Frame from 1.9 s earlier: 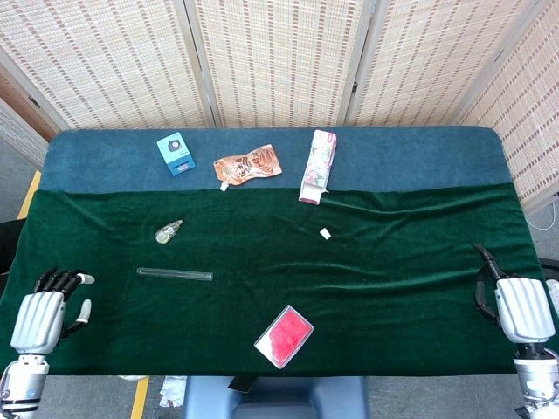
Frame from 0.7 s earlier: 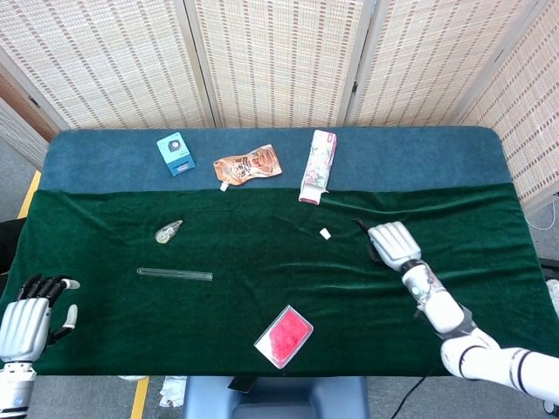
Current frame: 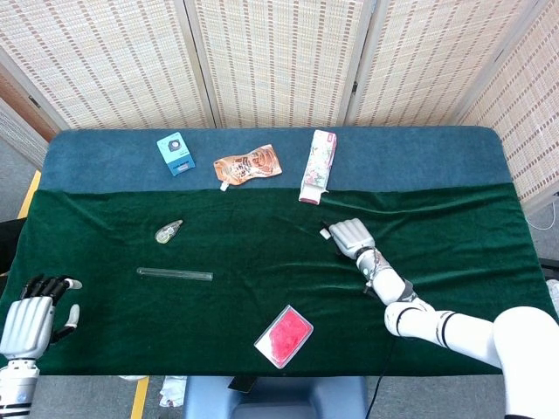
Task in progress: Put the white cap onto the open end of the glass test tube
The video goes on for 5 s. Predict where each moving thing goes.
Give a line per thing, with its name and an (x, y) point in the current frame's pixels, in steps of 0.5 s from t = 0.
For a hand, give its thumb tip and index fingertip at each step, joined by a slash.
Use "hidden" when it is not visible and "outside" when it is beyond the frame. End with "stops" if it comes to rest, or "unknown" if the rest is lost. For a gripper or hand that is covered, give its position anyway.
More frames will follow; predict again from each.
white cap: (325, 233) (326, 236) (331, 239) (333, 241) (332, 240) (332, 240) (332, 240) (332, 240) (333, 239) (339, 236) (383, 237)
left robot hand: (76, 306)/(80, 285) (73, 308)/(78, 287) (75, 309)/(80, 288) (77, 309)/(82, 288) (79, 308)/(84, 288) (78, 310)/(83, 289) (77, 310)/(82, 289) (78, 310)/(82, 289) (80, 306)/(85, 285) (99, 288)/(105, 270) (149, 280)/(154, 263)
right robot hand: (335, 242)/(322, 223) (335, 246)/(323, 228) (343, 251)/(331, 232) (350, 249)/(337, 227) (354, 243)/(341, 217) (346, 243)/(335, 220) (338, 244)/(332, 230) (336, 244)/(332, 236) (336, 244)/(332, 235) (342, 241)/(337, 229) (387, 243)/(383, 230)

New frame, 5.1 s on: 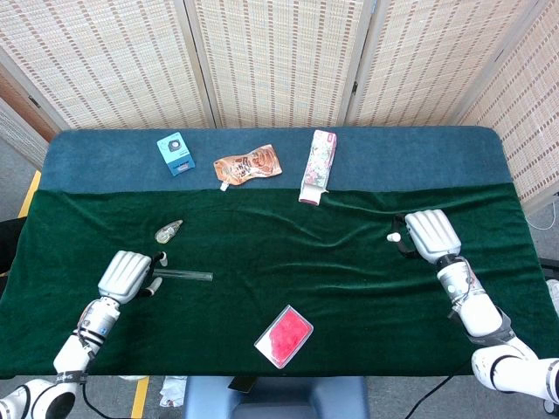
white cap: (394, 237) (402, 243) (401, 246) (390, 247) (334, 264) (299, 285) (290, 289) (284, 291) (277, 290) (273, 292) (270, 291)
glass test tube: (175, 274) (175, 274) (175, 274) (183, 271) (218, 278) (233, 285) (240, 290) (242, 292) (240, 293) stops
left robot hand: (160, 279)/(165, 263) (168, 282)/(171, 265) (169, 279)/(171, 267) (178, 276)/(179, 264) (216, 284)/(218, 271) (234, 292)/(236, 278) (241, 296)/(243, 283) (245, 298)/(246, 285) (246, 301)/(249, 288) (249, 302)/(250, 291) (245, 299)/(246, 289)
right robot hand: (397, 244)/(394, 230) (406, 249)/(403, 236) (405, 252)/(402, 239) (394, 253)/(390, 240) (340, 271)/(335, 257) (306, 291)/(297, 277) (297, 294)/(288, 280) (291, 295)/(282, 281) (285, 294)/(276, 280) (281, 296)/(270, 281) (280, 293)/(255, 263)

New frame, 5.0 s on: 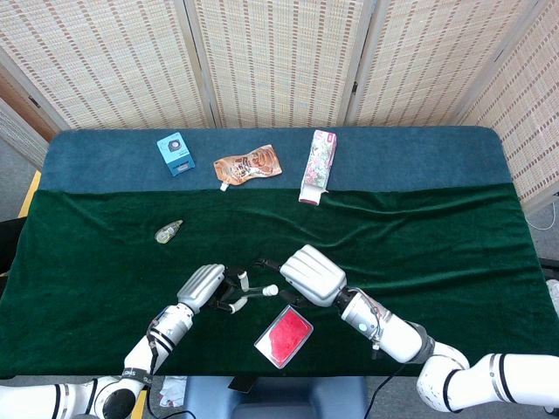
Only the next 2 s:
white cap: (270, 291) (256, 287) (240, 281) (245, 282) (245, 283)
glass test tube: (236, 293) (218, 284) (204, 274) stops
left robot hand: (245, 299)/(246, 289) (227, 291)/(228, 280) (207, 280)/(207, 271) (210, 278)/(212, 269) (208, 278)/(212, 268)
right robot hand: (280, 293)/(255, 263) (298, 278)/(272, 239) (352, 259)/(332, 216) (359, 261)/(341, 216) (361, 260)/(344, 215)

